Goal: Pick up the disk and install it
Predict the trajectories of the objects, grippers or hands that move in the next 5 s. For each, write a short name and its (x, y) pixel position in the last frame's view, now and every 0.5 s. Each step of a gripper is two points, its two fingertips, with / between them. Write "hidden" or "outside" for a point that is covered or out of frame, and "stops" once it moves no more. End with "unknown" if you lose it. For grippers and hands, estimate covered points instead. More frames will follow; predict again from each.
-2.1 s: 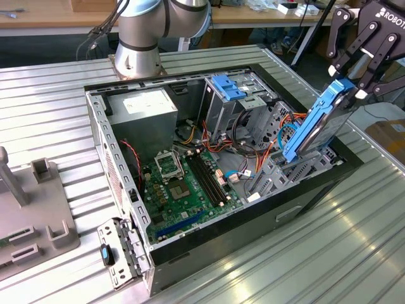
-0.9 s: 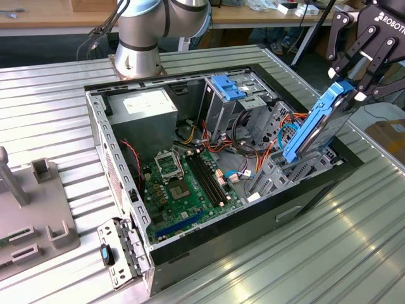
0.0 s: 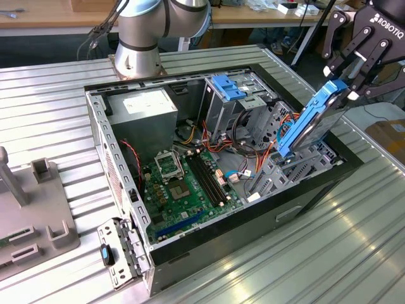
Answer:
hard disk in blue caddy: (320, 115) (319, 116) (318, 118) (317, 120) (315, 122) (314, 123) (313, 125) (311, 128) (309, 131) (307, 134) (305, 137)
gripper: (325, 91)/(338, 104) (323, 93)/(336, 105) (323, 94)/(335, 106) (320, 97)/(332, 109) (318, 98)/(330, 111) (317, 101)/(329, 113) (318, 102)/(329, 115) (317, 103)/(329, 116) (314, 108)/(325, 120) (312, 111)/(323, 123) (308, 117)/(319, 129)

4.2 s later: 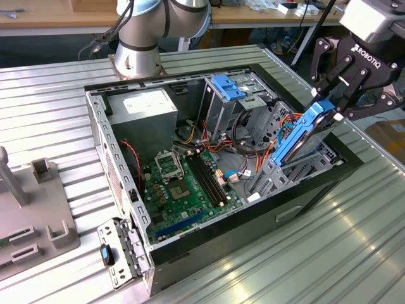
hard disk in blue caddy: (308, 132) (306, 135) (304, 138) (303, 141) (301, 144) (299, 148) (296, 151) (295, 153) (294, 155) stops
gripper: (313, 109)/(324, 122) (310, 113)/(322, 125) (306, 119)/(317, 131) (303, 124)/(314, 136) (300, 130)/(310, 142) (297, 134)/(307, 146) (294, 139)/(304, 151) (291, 143)/(301, 155) (290, 146)/(299, 157) stops

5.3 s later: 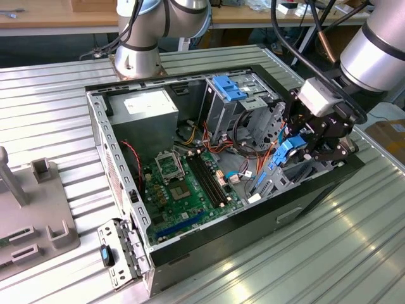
hard disk in blue caddy: (293, 157) (291, 160) (288, 163) (286, 166) (284, 169) stops
gripper: (288, 146)/(300, 160) (288, 146)/(300, 160) (286, 141)/(304, 163) (286, 141)/(304, 163) (286, 141)/(304, 163) (285, 139)/(303, 160) (284, 138)/(302, 160) (284, 137)/(302, 159) (284, 136)/(302, 157) (286, 134)/(304, 155) (288, 134)/(306, 155)

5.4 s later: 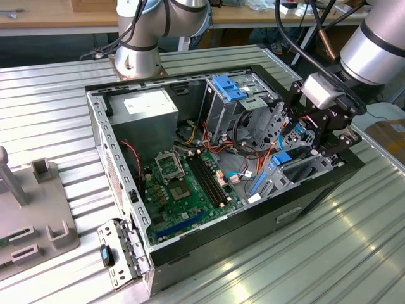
gripper: (288, 134)/(306, 155) (288, 134)/(306, 155) (289, 137)/(304, 153) (296, 145)/(296, 146) (296, 145)/(296, 146) (296, 146)/(296, 146) (296, 145)/(296, 145) (299, 141)/(299, 142) (302, 137)/(302, 137) (303, 136)/(303, 137) (308, 134)/(308, 134)

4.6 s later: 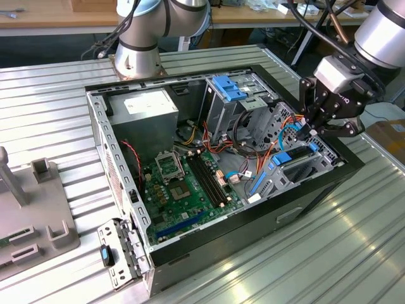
gripper: (304, 136)/(304, 136) (309, 134)/(309, 134) (308, 133)/(309, 134) (309, 133)/(309, 133) (315, 128)/(316, 128) (322, 125)/(322, 125) (322, 123)/(323, 123) (322, 122)/(322, 123) (318, 119)/(326, 126) stops

